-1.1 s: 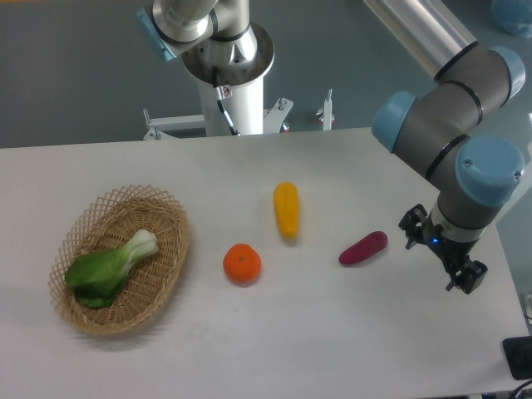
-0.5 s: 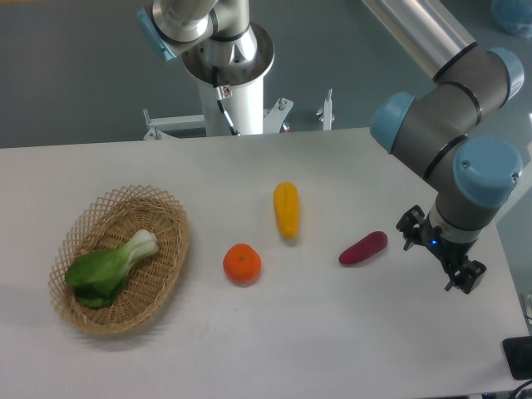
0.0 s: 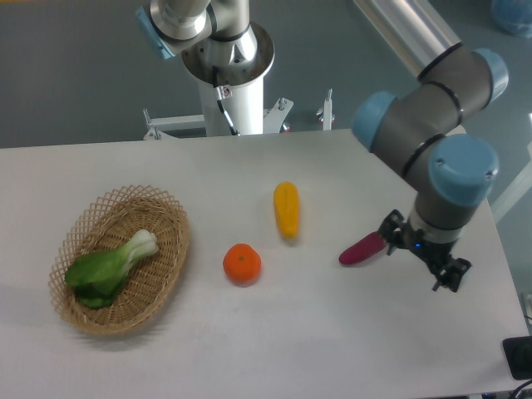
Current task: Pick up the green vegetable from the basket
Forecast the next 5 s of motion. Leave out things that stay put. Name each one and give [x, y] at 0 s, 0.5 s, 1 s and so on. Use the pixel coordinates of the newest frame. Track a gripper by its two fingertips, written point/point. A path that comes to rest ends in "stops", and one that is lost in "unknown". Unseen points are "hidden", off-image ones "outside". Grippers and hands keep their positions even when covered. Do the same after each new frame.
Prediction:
green bok choy: [108, 269] [108, 269] [108, 269] [108, 269] [108, 269] [108, 269] [108, 269] [107, 270] [109, 271] [113, 275] [131, 286]
gripper: [438, 284]/[396, 252] [344, 284]/[303, 253] [217, 267]/[180, 238] [167, 261]/[133, 231] [153, 257]/[118, 231] [150, 273]/[115, 250] [149, 274]/[115, 251] [144, 273]/[110, 249] [124, 259]/[124, 259] [124, 260]/[124, 260] [137, 267]/[137, 267]

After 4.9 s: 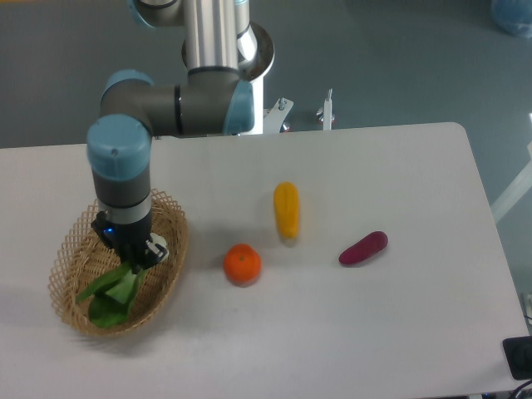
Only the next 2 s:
green bok choy: [121, 285] [165, 291] [245, 299] [318, 302] [367, 289]
gripper: [130, 268]/[130, 268] [176, 266]/[176, 266] [245, 284]/[244, 284] [338, 283]/[336, 282] [386, 273]/[381, 269]

